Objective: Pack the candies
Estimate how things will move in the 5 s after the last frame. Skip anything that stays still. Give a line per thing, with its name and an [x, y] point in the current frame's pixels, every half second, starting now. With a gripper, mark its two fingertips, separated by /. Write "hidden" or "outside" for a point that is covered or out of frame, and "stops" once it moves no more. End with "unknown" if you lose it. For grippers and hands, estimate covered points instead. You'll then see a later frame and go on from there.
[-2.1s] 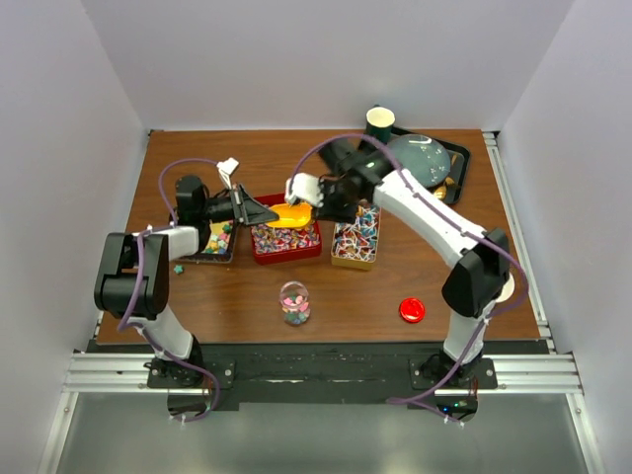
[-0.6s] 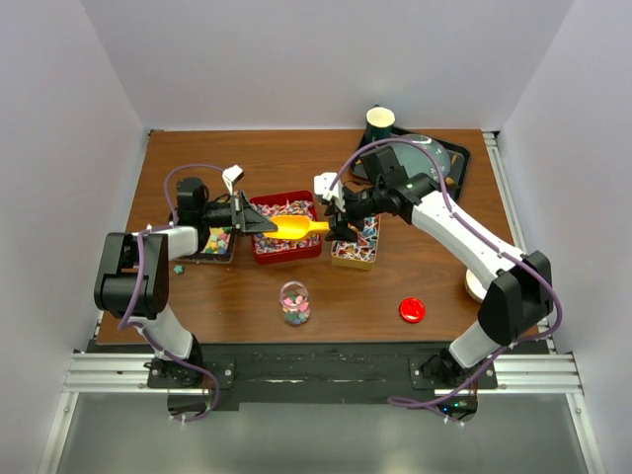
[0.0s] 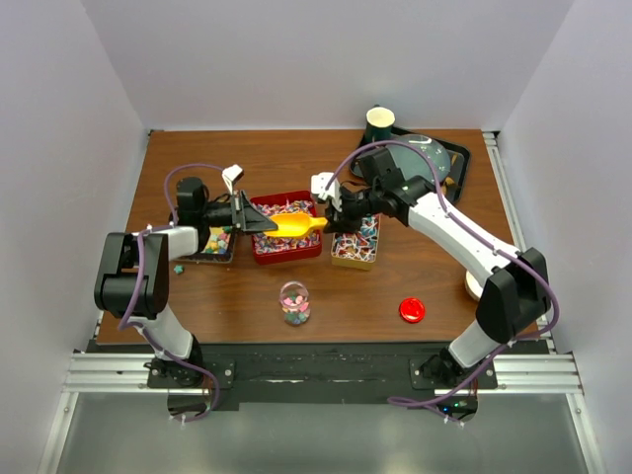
yellow plastic scoop: [303, 224] [315, 192] [311, 190] hidden hidden hidden hidden hidden hidden hidden hidden
robot's left gripper: [277, 226]/[277, 226] [254, 226]/[268, 228] [243, 243]/[263, 251] [239, 257]/[260, 261] [247, 261]/[267, 262] [250, 258]/[269, 259] [250, 258]/[269, 259] [250, 258]/[269, 259] [255, 260]/[272, 262] [258, 258]/[274, 260] [260, 256]/[275, 259]
robot's right gripper: [323, 230]/[323, 223] [337, 197]/[335, 189] [338, 176]/[334, 169] [326, 180]/[322, 173] [318, 186]/[313, 180] [306, 200]/[301, 194] [311, 187]/[306, 181] [314, 189]/[309, 183] [319, 193]/[314, 188] [315, 194]/[310, 188] [313, 190]/[307, 186]

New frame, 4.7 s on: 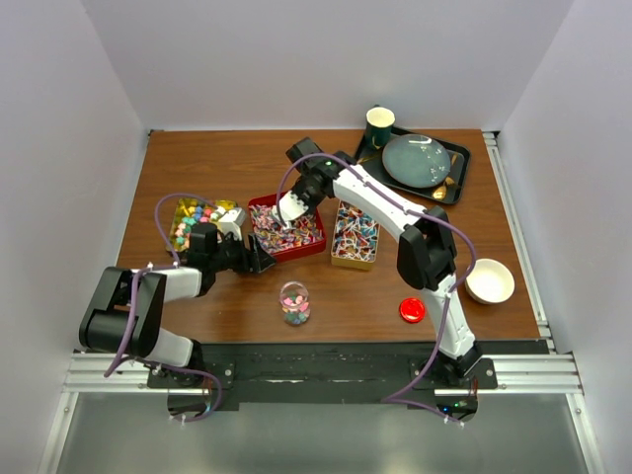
yellow plastic scoop: hidden [297, 201] [303, 206] [311, 216] [313, 227] [313, 230] [316, 233] [314, 234] stops
robot's right gripper: [315, 193]/[309, 187] [315, 191]/[309, 186] [317, 199]/[310, 194] [328, 207]/[322, 202] [328, 220]/[323, 214] [329, 230]/[326, 223] [333, 240]/[332, 233] [333, 240]/[332, 233] [329, 233]/[328, 226] [332, 241]/[332, 234] [329, 240]/[329, 232]

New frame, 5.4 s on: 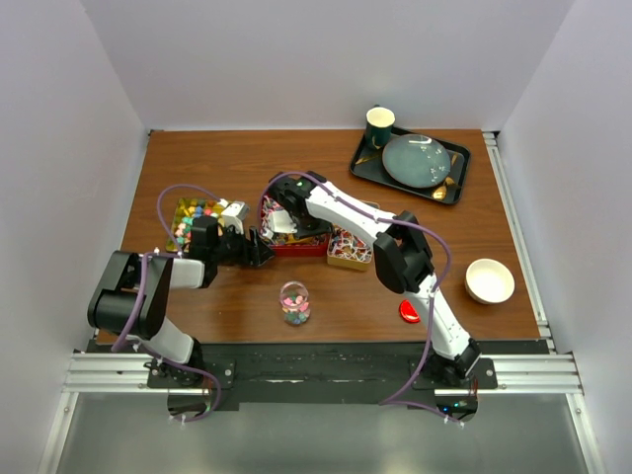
robot's left gripper: [261, 249]/[275, 253] [262, 248]/[276, 252] [262, 248]/[276, 252] [262, 248]/[276, 252] [261, 249]/[276, 253] [259, 253]/[275, 258] [258, 254]/[273, 258] [258, 257]/[274, 260] [260, 256]/[275, 259] [264, 243]/[278, 248] [255, 234]/[269, 243]

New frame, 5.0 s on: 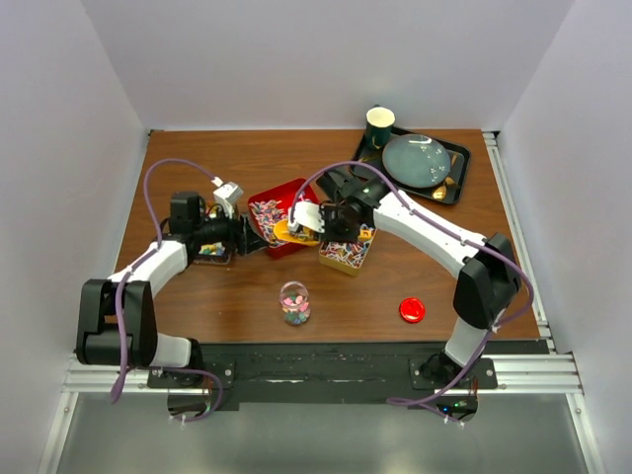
yellow plastic scoop: [317, 233] [327, 257] [325, 271] [327, 256] [331, 257] [324, 260] [321, 260] [318, 261] [316, 258] [312, 249] [312, 236]
robot's left gripper: [254, 233]/[268, 243] [233, 219]/[252, 226] [231, 218]/[250, 225] [230, 215]/[250, 222] [228, 213]/[249, 219] [226, 211]/[247, 218] [225, 209]/[246, 216] [224, 211]/[246, 218] [223, 209]/[245, 217] [226, 211]/[247, 219] [260, 205]/[270, 213]
robot's right gripper: [340, 241]/[340, 233] [361, 258]/[357, 250] [355, 251]/[350, 243] [349, 247]/[343, 239] [348, 246]/[341, 239] [344, 246]/[337, 240] [339, 244]/[331, 238] [338, 246]/[329, 241] [338, 244]/[330, 239] [334, 227]/[327, 220] [358, 227]/[356, 218]

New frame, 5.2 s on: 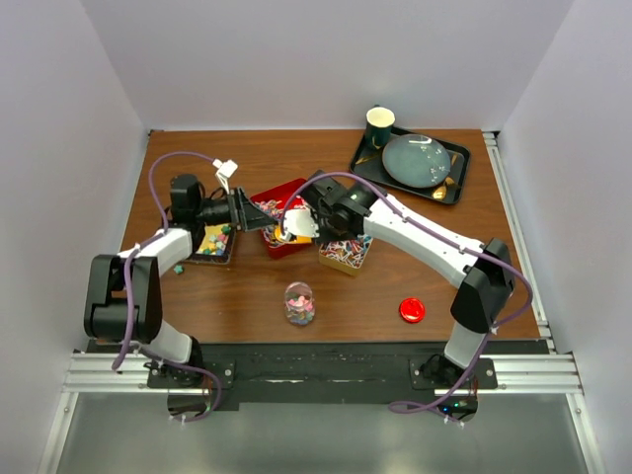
yellow plastic scoop: [312, 230] [308, 224] [311, 216] [310, 216] [310, 216] [330, 214] [358, 203] [384, 188] [384, 186] [391, 183] [396, 179]
red candy tin: [288, 217] [288, 217] [288, 217] [288, 217] [288, 217] [288, 217] [289, 216] [289, 212] [279, 188] stops
robot's left gripper: [272, 220]/[278, 221] [294, 224]/[295, 224] [297, 219]/[297, 219] [297, 220]/[296, 220] [297, 220]/[296, 220] [300, 213]/[303, 214] [297, 232]/[304, 246] [290, 238]/[292, 243] [275, 208]/[278, 216] [293, 201]/[300, 215] [326, 225]/[330, 235]
robot's right gripper: [345, 231]/[344, 223] [332, 227]/[332, 219] [347, 230]/[352, 212] [328, 229]/[332, 210] [326, 227]/[329, 213] [338, 217]/[340, 209] [391, 199]/[396, 193] [396, 199]/[402, 193] [396, 198]/[401, 192] [400, 196]/[406, 191] [408, 190]/[414, 186]

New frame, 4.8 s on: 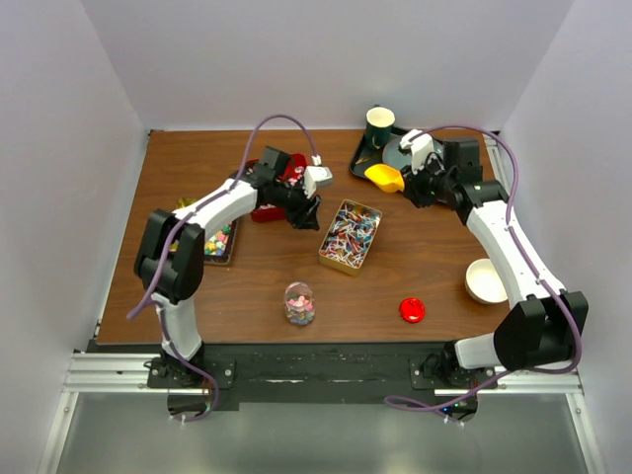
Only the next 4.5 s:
yellow plastic scoop: [395, 181] [398, 178] [397, 178] [396, 179] [396, 182] [395, 183] [395, 183] [393, 185] [377, 196] [363, 204]
gold tin of lollipops: [351, 237] [350, 237] [338, 234] [318, 223] [313, 225] [313, 226] [317, 231] [328, 235] stops
robot's left gripper: [315, 218]/[319, 228] [330, 235]/[334, 243] [321, 238]/[322, 241] [299, 224]/[299, 228] [299, 214]/[298, 224] [318, 235]/[318, 245] [326, 244]/[327, 246] [327, 251]/[326, 253] [297, 217]/[303, 230] [276, 231]/[285, 233]
robot's right gripper: [405, 193]/[411, 188] [408, 189]/[414, 185] [407, 189]/[414, 184] [406, 190]/[413, 185] [406, 193]/[412, 188] [406, 194]/[412, 189] [405, 194]/[412, 189] [404, 196]/[410, 190] [396, 202]/[399, 194] [379, 202]/[378, 194]

